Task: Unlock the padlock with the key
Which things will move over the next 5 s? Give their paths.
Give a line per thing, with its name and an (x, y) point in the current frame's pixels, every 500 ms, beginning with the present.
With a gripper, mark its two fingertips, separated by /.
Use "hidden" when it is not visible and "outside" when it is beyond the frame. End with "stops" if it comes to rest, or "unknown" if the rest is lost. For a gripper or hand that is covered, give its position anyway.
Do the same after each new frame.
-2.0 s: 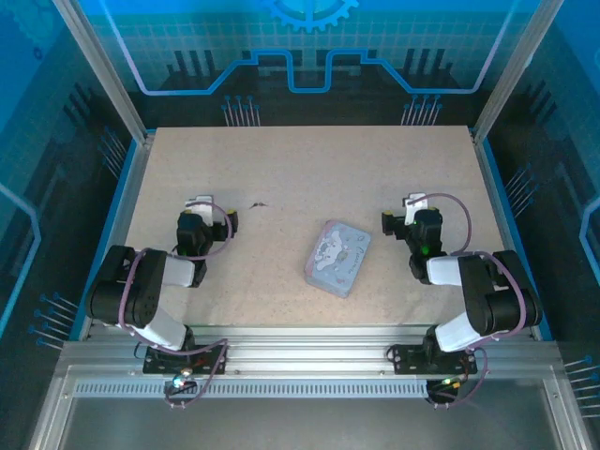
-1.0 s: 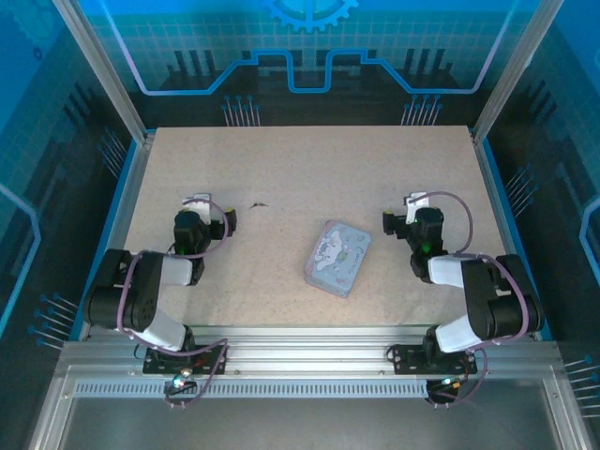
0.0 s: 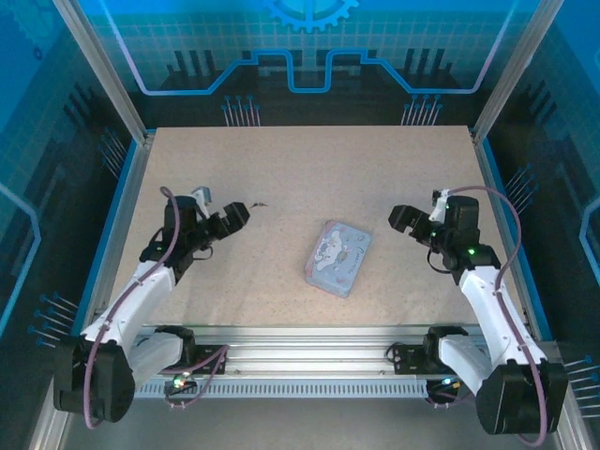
light blue cartoon tin box: (337, 258) (337, 258) (335, 257) (327, 256) (325, 254) (320, 253) (318, 255) (309, 247) (313, 232) (315, 223) (315, 221)
small padlock: hidden hidden hidden hidden (302, 270) (303, 272) (303, 273) (306, 271) (314, 256) (316, 247) (316, 246)
robot's left gripper: (221, 223)/(245, 211) (281, 256)/(301, 250) (308, 264)/(324, 262) (312, 276)/(327, 274) (290, 262)/(311, 259) (279, 226)/(303, 219) (290, 234)/(309, 227) (275, 248)/(291, 241) (281, 237)/(297, 228) (284, 225)/(303, 217) (281, 222)/(302, 212)
robot's right gripper: (394, 213)/(418, 225) (365, 242)/(387, 252) (346, 241)/(366, 249) (313, 221)/(331, 226) (331, 218)/(354, 222) (348, 261)/(370, 267) (341, 258)/(357, 265) (327, 237)/(340, 241) (328, 217)/(340, 221) (331, 208)/(345, 212) (329, 208)/(346, 213)

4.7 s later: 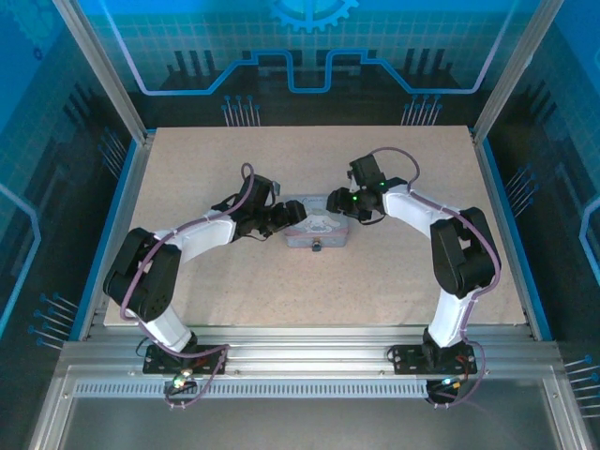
small metal key: hidden hidden hidden hidden hidden (259, 204) (260, 204) (258, 200) (278, 194) (301, 200) (315, 207)
robot's left gripper: (284, 225)/(303, 216) (273, 215)/(295, 206) (248, 217)/(267, 208) (253, 198)/(268, 192) (251, 206)/(264, 202) (252, 206)/(263, 202) (257, 203)/(257, 203) (254, 198)/(254, 198) (270, 187)/(270, 187) (302, 203)/(303, 203) (310, 205)/(311, 205)
robot's right gripper: (330, 208)/(345, 212) (332, 205)/(350, 210) (336, 227)/(355, 228) (342, 248)/(362, 248) (346, 249)/(366, 250) (346, 252)/(367, 252) (347, 252)/(367, 253) (346, 252)/(367, 252) (335, 240)/(352, 241) (329, 220)/(339, 222) (326, 207)/(333, 209)

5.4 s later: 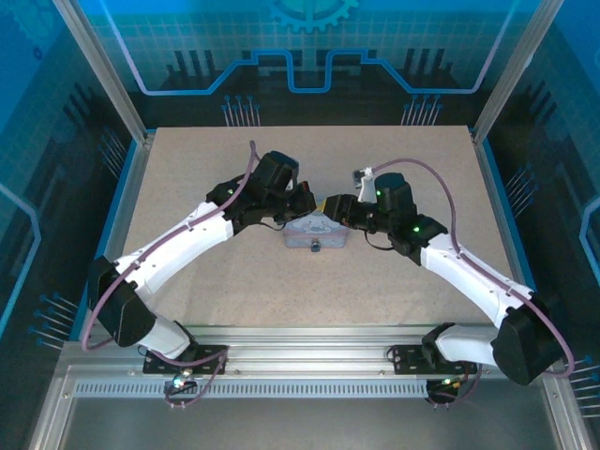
small metal key: (317, 207) (317, 207) (318, 207) (322, 210) (323, 212) (314, 213) (307, 216) (303, 220) (305, 223) (306, 219) (305, 214)
robot's left gripper: (313, 205)/(313, 205) (313, 204)/(313, 204) (314, 205)/(314, 205) (296, 214)/(313, 207) (294, 234)/(314, 216) (307, 229)/(316, 204) (310, 220)/(312, 194) (304, 214)/(305, 198) (304, 215)/(304, 204) (304, 223)/(306, 199) (308, 220)/(309, 199)
robot's right gripper: (322, 205)/(328, 208) (320, 206)/(325, 207) (321, 207)/(321, 208) (328, 210)/(328, 210) (329, 213)/(329, 213) (318, 208)/(318, 208) (302, 214)/(302, 214) (306, 221)/(307, 221) (309, 224)/(309, 224) (314, 218)/(315, 218) (307, 213)/(308, 213)

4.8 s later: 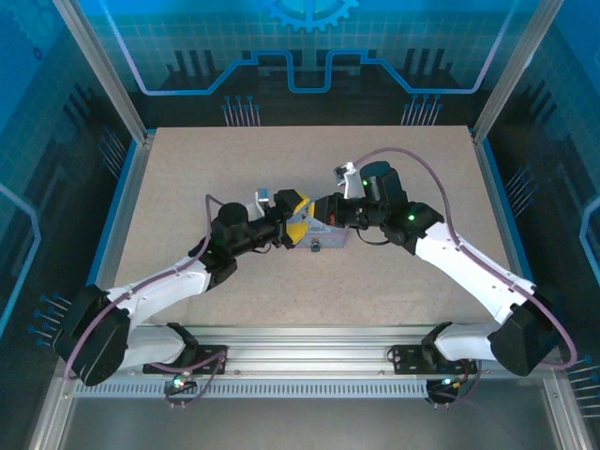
small metal key: (306, 214) (305, 214) (306, 217) (306, 219) (304, 218) (306, 203) (315, 191) (324, 190) stops
robot's left gripper: (307, 223)/(308, 199) (308, 219)/(308, 203) (307, 219)/(307, 209) (306, 215)/(306, 214) (304, 219)/(305, 218) (304, 193)/(304, 193) (316, 178)/(317, 178) (326, 178)/(326, 178) (323, 176)/(323, 176) stops
robot's right gripper: (311, 211)/(311, 211) (308, 216)/(308, 216) (310, 218)/(310, 218) (312, 221)/(312, 221) (315, 226)/(322, 227) (334, 232)/(348, 234) (330, 197)/(337, 198) (334, 176)/(335, 175) (332, 180)/(332, 179) stops

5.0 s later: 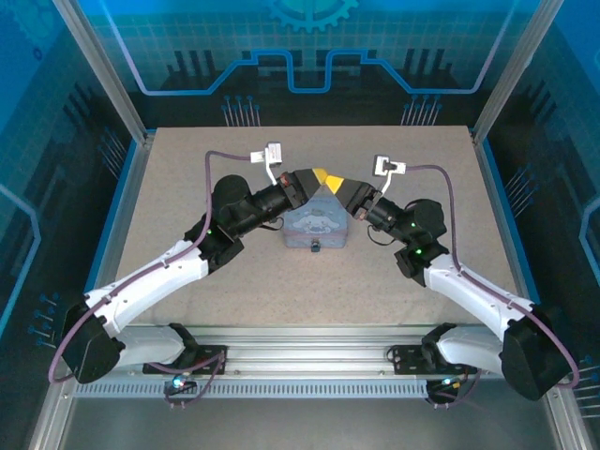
small metal key: (323, 187) (324, 187) (324, 188) (324, 188) (324, 189) (323, 190) (322, 190) (322, 190) (322, 189) (323, 189) (337, 198)
robot's left gripper: (325, 173)/(326, 173) (324, 175)/(327, 173) (319, 174)/(323, 172) (323, 176)/(323, 176) (323, 178)/(323, 178) (324, 177)/(324, 177) (323, 181)/(323, 181) (322, 179)/(322, 179) (321, 177)/(321, 177) (321, 178)/(321, 178) (303, 194)/(318, 186)
robot's right gripper: (328, 179)/(328, 179) (329, 181)/(329, 181) (329, 187)/(329, 187) (330, 187)/(330, 187) (337, 190)/(337, 188) (327, 193)/(327, 192) (328, 190)/(328, 190) (328, 189)/(328, 189) (326, 190)/(326, 190) (327, 191)/(327, 191) (343, 200)/(343, 200)

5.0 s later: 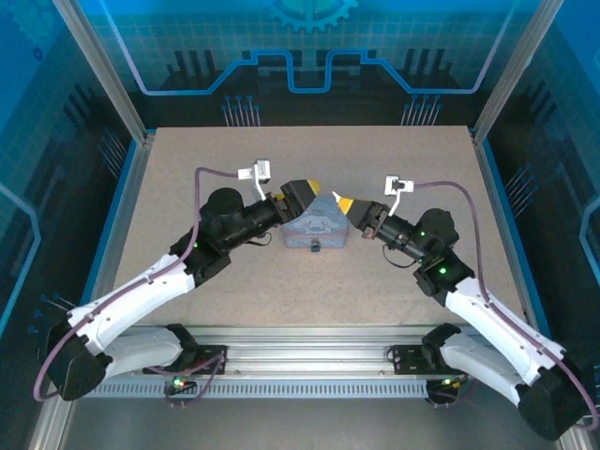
small metal key: (337, 198) (362, 213) hidden hidden hidden hidden hidden hidden hidden hidden hidden
robot's left gripper: (303, 194)/(318, 185) (280, 235)/(306, 226) (269, 246)/(299, 241) (277, 234)/(304, 226) (288, 221)/(313, 212) (275, 240)/(300, 234) (292, 257)/(318, 256) (303, 249)/(329, 250) (311, 248)/(338, 252) (313, 244)/(340, 249) (319, 248)/(340, 253)
robot's right gripper: (342, 200)/(342, 200) (365, 215)/(366, 215) (371, 216)/(372, 216) (362, 221)/(362, 221) (353, 228)/(353, 228) (351, 224)/(352, 224) (359, 212)/(359, 212) (352, 183)/(352, 182) (351, 189)/(352, 189) (350, 194)/(350, 194) (349, 194)/(349, 194)

